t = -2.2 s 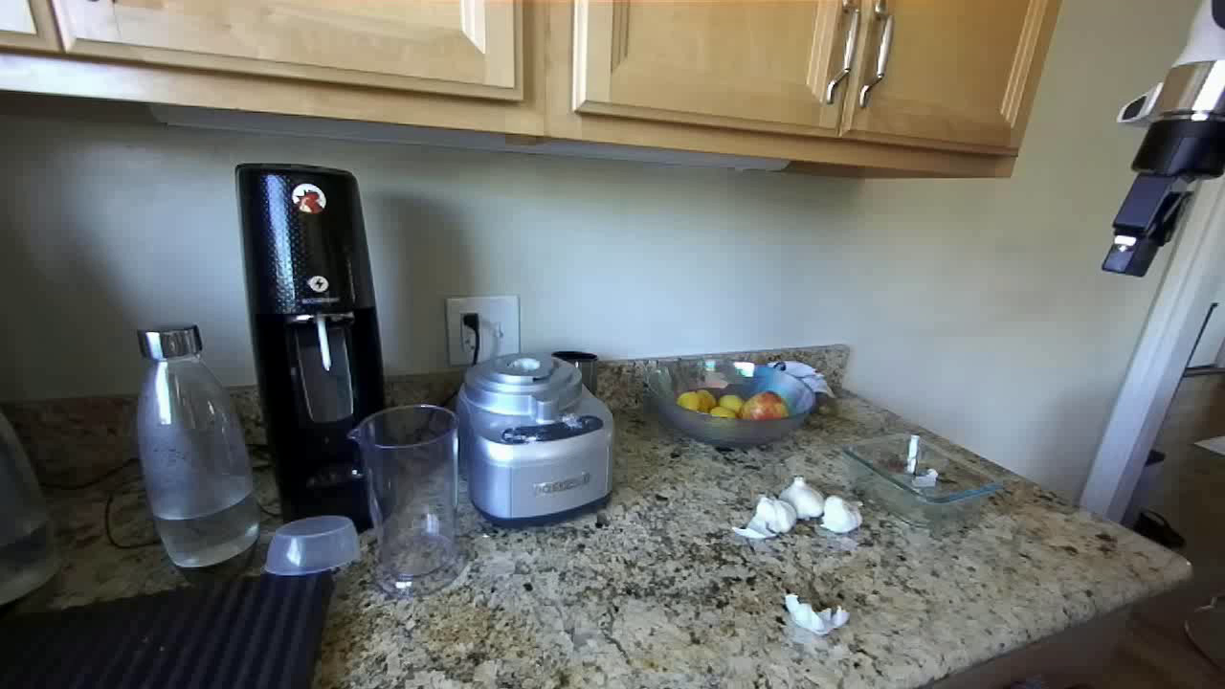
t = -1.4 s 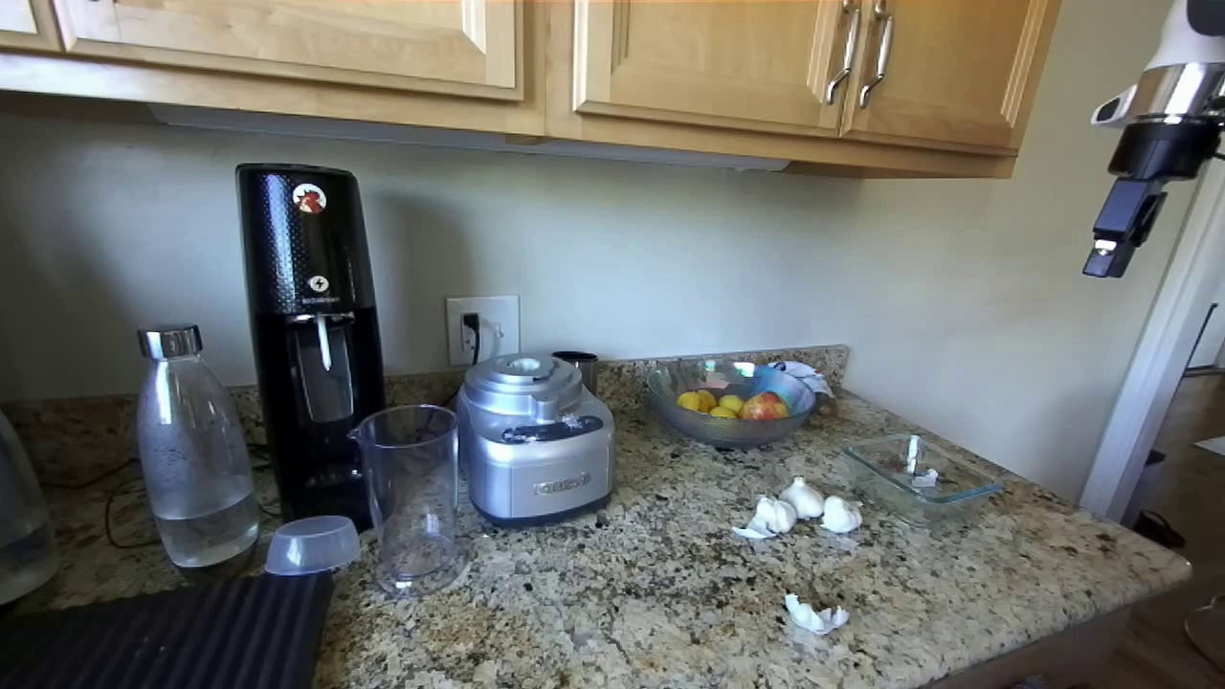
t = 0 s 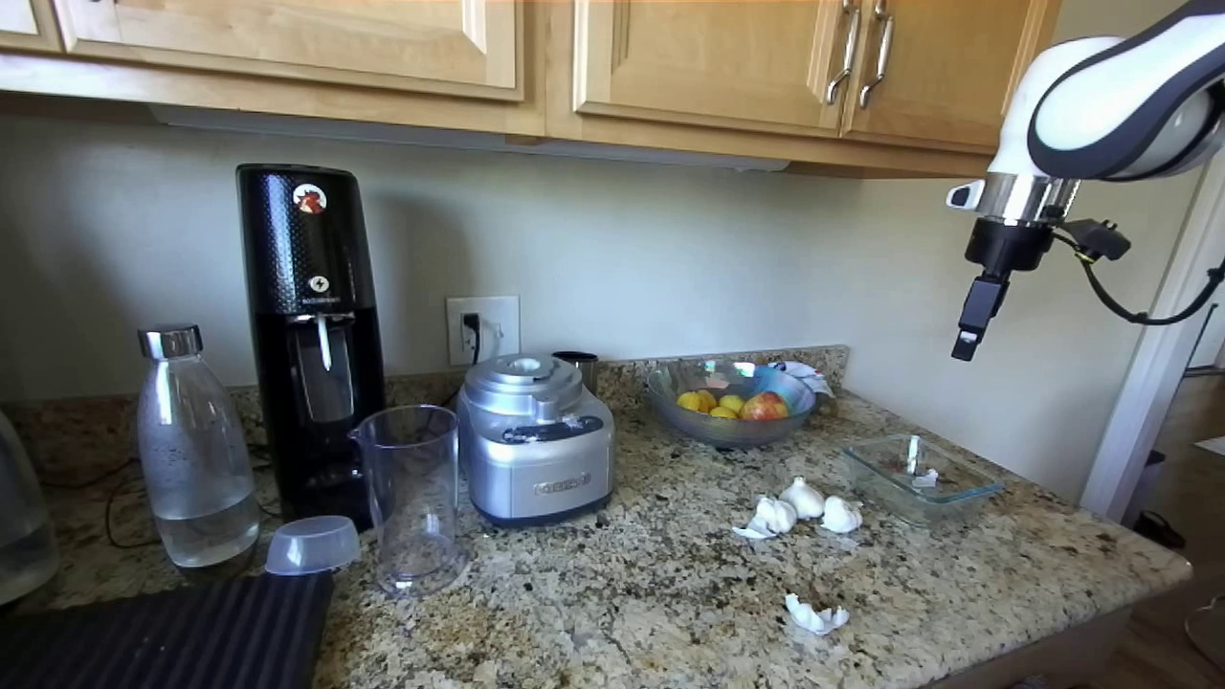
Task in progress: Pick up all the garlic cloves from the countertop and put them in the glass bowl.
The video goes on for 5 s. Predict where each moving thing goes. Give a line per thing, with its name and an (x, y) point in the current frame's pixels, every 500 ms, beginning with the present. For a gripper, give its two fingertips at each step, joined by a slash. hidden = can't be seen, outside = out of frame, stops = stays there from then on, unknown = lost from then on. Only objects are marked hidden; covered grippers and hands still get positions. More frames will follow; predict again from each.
white garlic bulb: (840, 515) (840, 515) (840, 515) (840, 515) (840, 515) (840, 515) (840, 515) (839, 511) (837, 487) (847, 437) (883, 420)
gripper: (970, 342)/(961, 358) (927, 370)/(926, 390) (878, 420)/(881, 446) (875, 422)/(879, 449) (860, 459)/(867, 491) (845, 488)/(859, 527) (837, 498)/(859, 539) (832, 510)/(843, 532) (829, 493)/(836, 509) (840, 438)/(843, 452) (883, 416)/(878, 427)

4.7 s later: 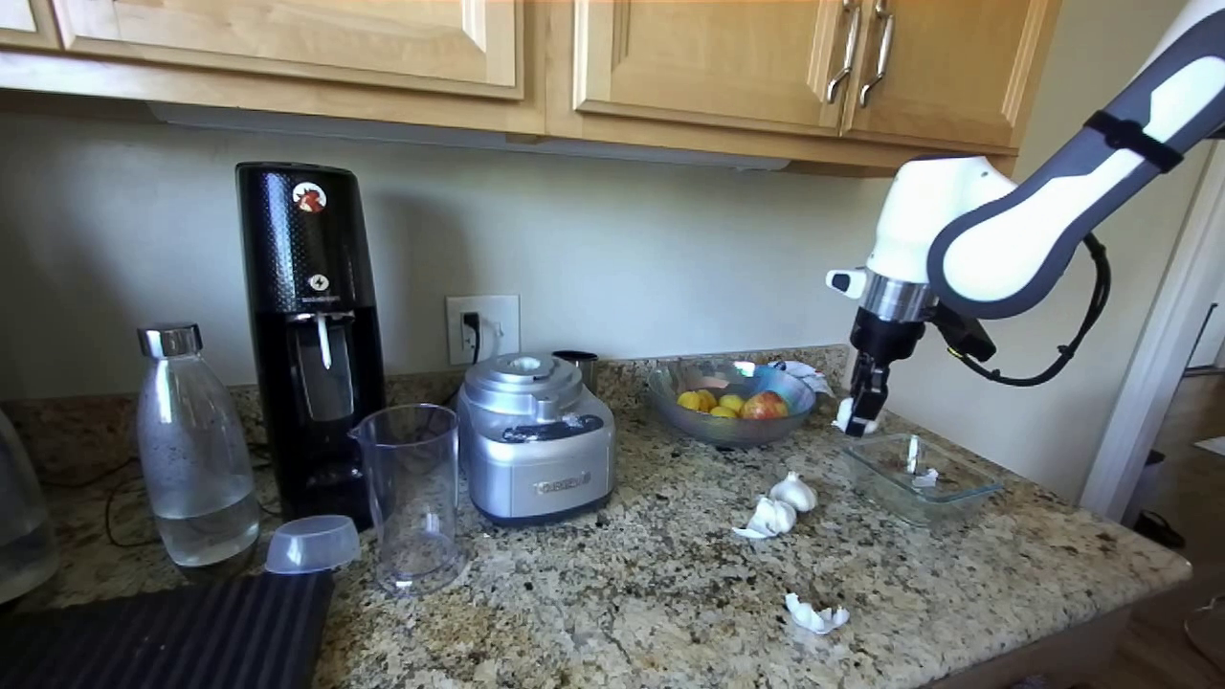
white garlic bulb: (856, 419) (895, 423) (909, 457) (917, 482) (909, 488) stops
gripper: (852, 421)/(852, 434) (896, 423)/(889, 433) (908, 454)/(897, 462) (918, 483)/(903, 493) (901, 437)/(872, 456) (856, 391)/(832, 413) (806, 437)/(806, 470) (789, 471)/(804, 509) (772, 499)/(799, 539) (759, 501)/(788, 539) (765, 510)/(782, 531)

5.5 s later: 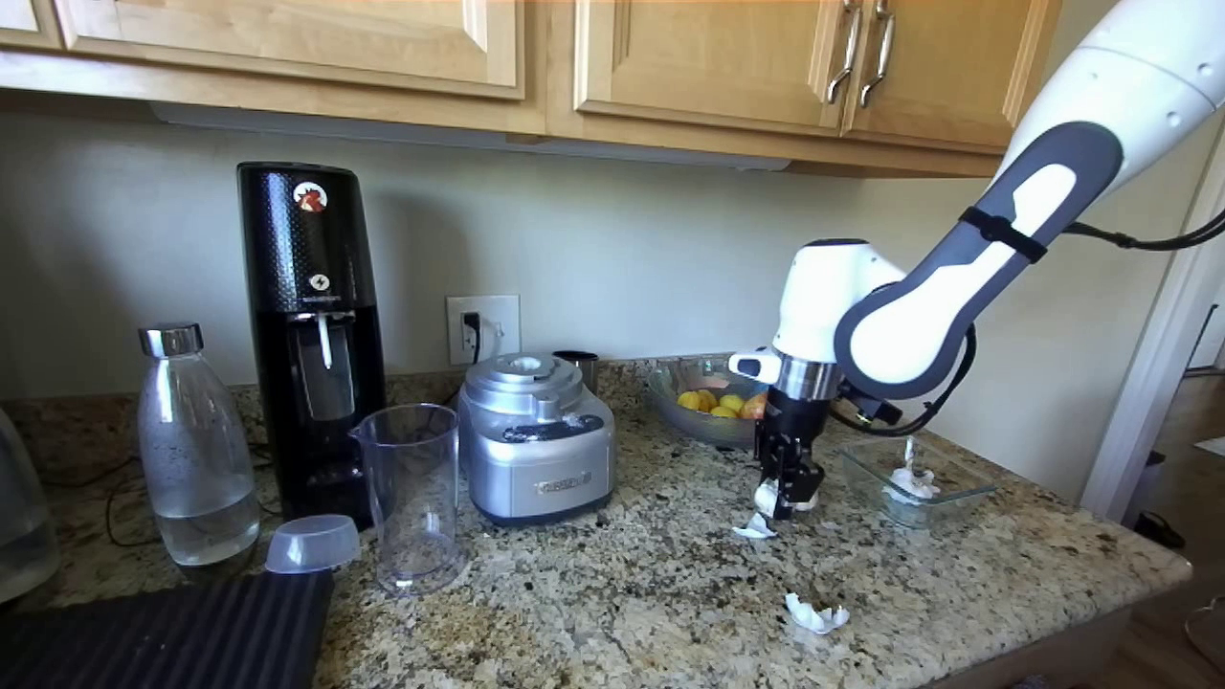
white garlic bulb: (773, 500) (799, 440) (848, 409) (890, 421) (903, 450) (895, 468) (873, 478) stops
gripper: (765, 499)/(779, 518) (789, 443)/(797, 458) (844, 404)/(841, 416) (897, 421)/(884, 431) (908, 452)/(890, 460) (902, 461)/(880, 471) (893, 419)/(857, 436) (851, 415)/(827, 436) (827, 444)/(818, 474) (806, 463)/(799, 494) (800, 476)/(793, 507)

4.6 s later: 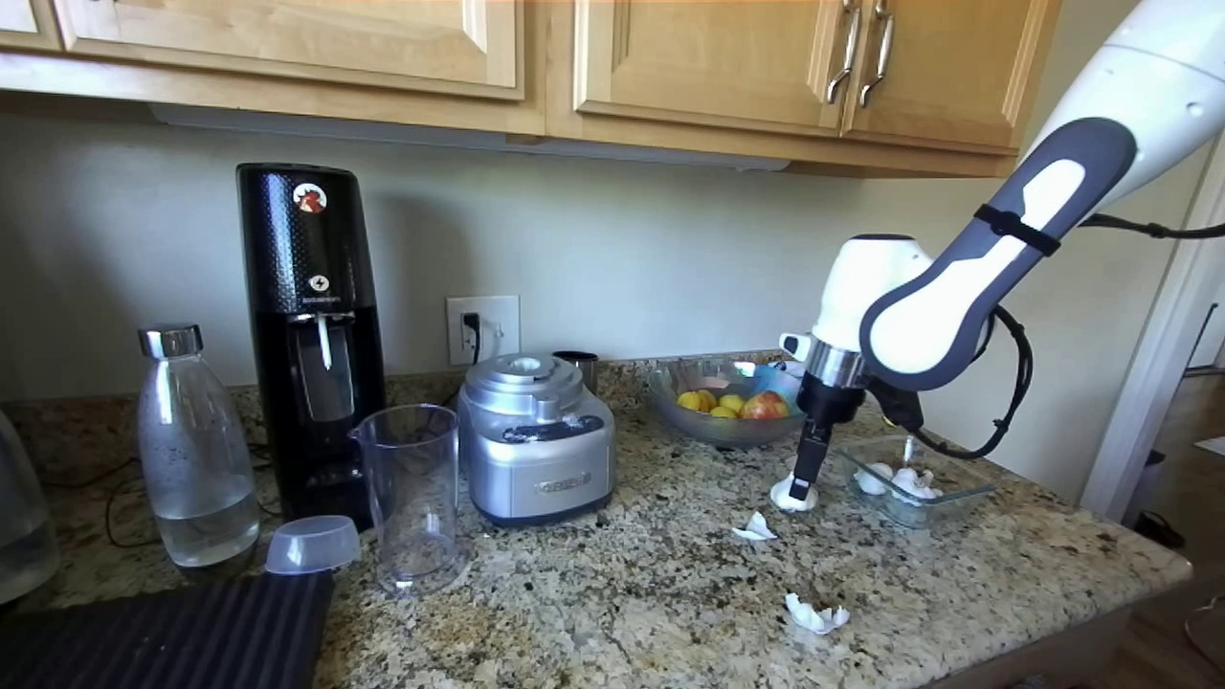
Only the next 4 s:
white garlic bulb: (792, 494) (792, 494) (797, 481) (801, 468) (839, 449) (885, 430) (920, 463) (916, 486) (903, 500)
gripper: (804, 466)/(797, 497) (800, 478)/(793, 509) (794, 488)/(789, 509) (803, 475)/(795, 493) (834, 422)/(821, 437) (890, 427)/(869, 439) (931, 460)/(905, 473) (932, 466)/(898, 482) (914, 436)/(875, 454)

